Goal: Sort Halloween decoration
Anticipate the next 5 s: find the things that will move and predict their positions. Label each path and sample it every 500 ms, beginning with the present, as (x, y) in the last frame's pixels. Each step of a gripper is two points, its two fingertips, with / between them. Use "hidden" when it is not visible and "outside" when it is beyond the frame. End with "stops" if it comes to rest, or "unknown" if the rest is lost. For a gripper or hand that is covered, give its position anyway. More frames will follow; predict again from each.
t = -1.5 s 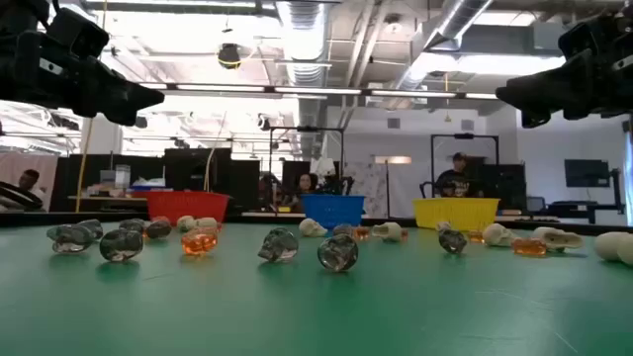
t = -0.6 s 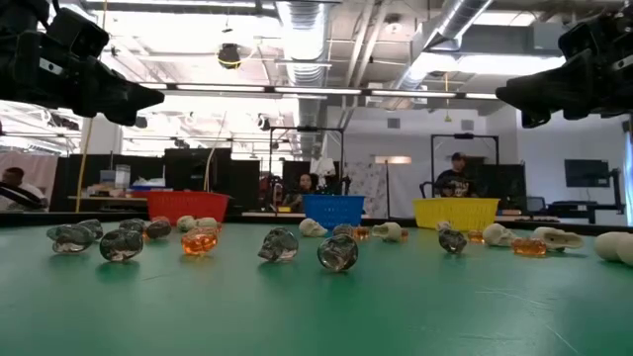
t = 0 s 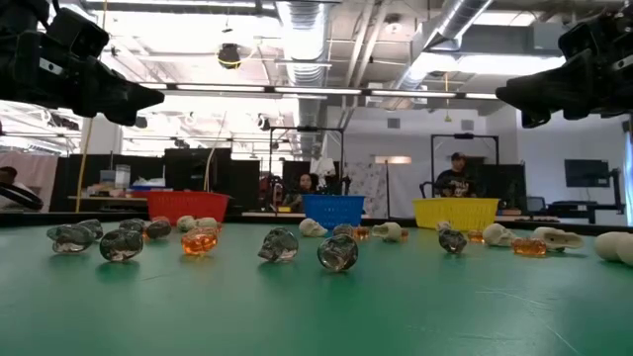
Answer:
robot's left gripper: (162, 98)/(162, 98) (162, 98)/(162, 98) (162, 98)/(162, 98) (165, 96)/(165, 96) (171, 58)/(171, 58) (168, 42)/(168, 39) (175, 31)/(170, 12) (184, 39)/(181, 24) (182, 46)/(180, 32) (181, 51)/(179, 37) (180, 53)/(178, 39)
robot's right gripper: (506, 92)/(494, 100) (506, 92)/(494, 100) (506, 92)/(494, 100) (505, 89)/(494, 96) (507, 29)/(496, 42) (501, 19)/(493, 33) (476, 63)/(473, 79) (467, 141)/(466, 148) (474, 186)/(469, 190) (476, 213)/(467, 212) (476, 240)/(467, 235)

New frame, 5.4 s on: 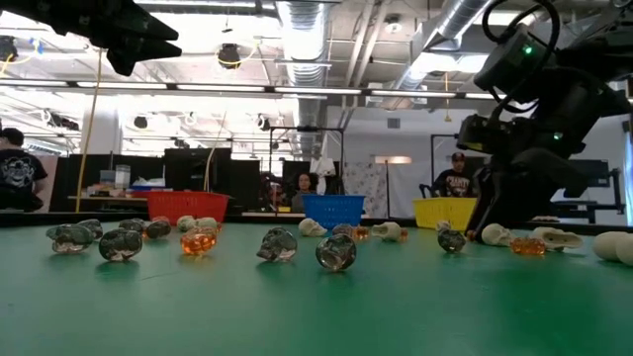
orange translucent skull: (476, 236) (475, 236) hidden hidden hidden hidden hidden (200, 152) (199, 167) (207, 179) hidden
robot's right gripper: (473, 249)/(466, 244) (470, 248)/(467, 245) (468, 246)/(466, 244) (400, 183)/(402, 184) (356, 126)/(360, 129) (328, 121)/(334, 124) (249, 125)/(256, 127) (199, 143)/(208, 145) (187, 160)/(196, 163) (197, 174)/(208, 176) (195, 174)/(209, 177)

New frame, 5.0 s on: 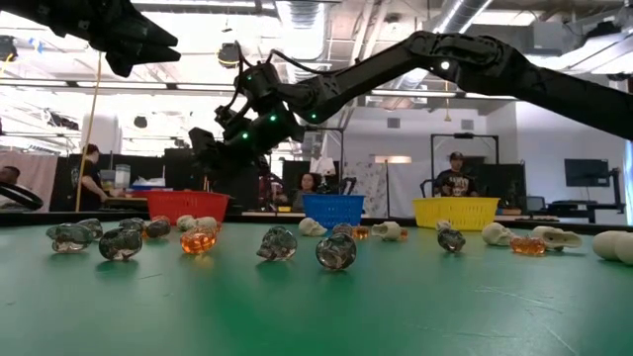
robot's left gripper: (179, 59)/(177, 46) (175, 53)/(172, 40) (160, 54)/(156, 40) (155, 67)/(152, 53) (153, 76)/(151, 62) (153, 77)/(151, 64) stops
robot's right gripper: (195, 174)/(209, 177) (213, 121)/(223, 122) (332, 49)/(335, 55) (416, 51)/(418, 58) (427, 150)/(431, 153) (390, 197)/(397, 195) (389, 238)/(397, 232) (394, 248)/(398, 245) (383, 210)/(388, 209) (332, 163)/(339, 163) (257, 146)/(265, 147)

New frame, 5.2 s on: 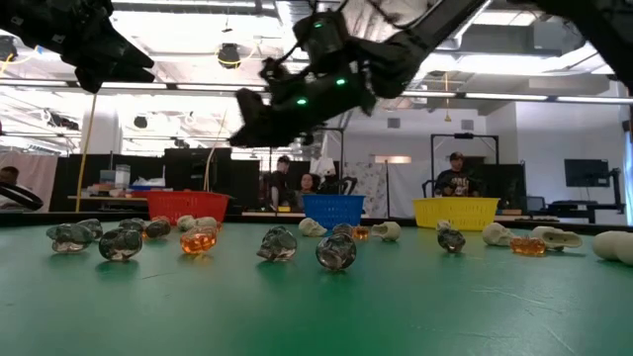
robot's right gripper: (230, 142)/(238, 144) (195, 139)/(204, 141) (183, 161)/(192, 164) (190, 171)/(200, 175) (190, 175)/(202, 179) (187, 172)/(204, 176) (213, 109)/(226, 113) (346, 45)/(351, 52) (388, 84)/(396, 93) (374, 143)/(383, 147) (381, 166)/(388, 169)

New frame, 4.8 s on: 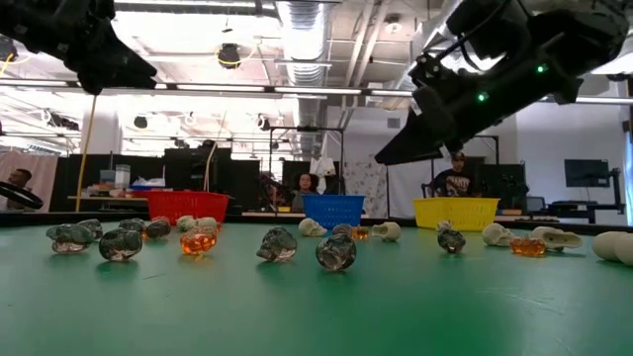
orange translucent skull: (360, 232) (360, 232) (360, 232) (360, 232) hidden hidden hidden hidden hidden (203, 159) (201, 168)
robot's right gripper: (375, 160)/(383, 163) (377, 174)/(383, 177) (352, 196)/(358, 198) (346, 224)/(353, 225) (352, 232)/(358, 232) (352, 229)/(357, 230) (306, 161)/(312, 164) (275, 102)/(282, 105) (261, 112)/(268, 116) (206, 141)/(214, 145) (184, 168)/(193, 172)

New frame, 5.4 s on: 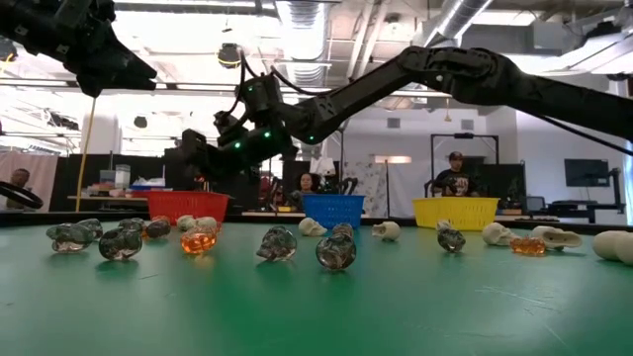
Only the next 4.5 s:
robot's right gripper: (189, 173)/(199, 177) (187, 174)/(204, 181) (200, 95)/(214, 101) (337, 15)/(342, 24) outside/(444, 2) (416, 95)/(424, 105) (506, 172)/(511, 181) (531, 200)/(537, 205) (539, 212)/(543, 216) (535, 216)/(536, 219)

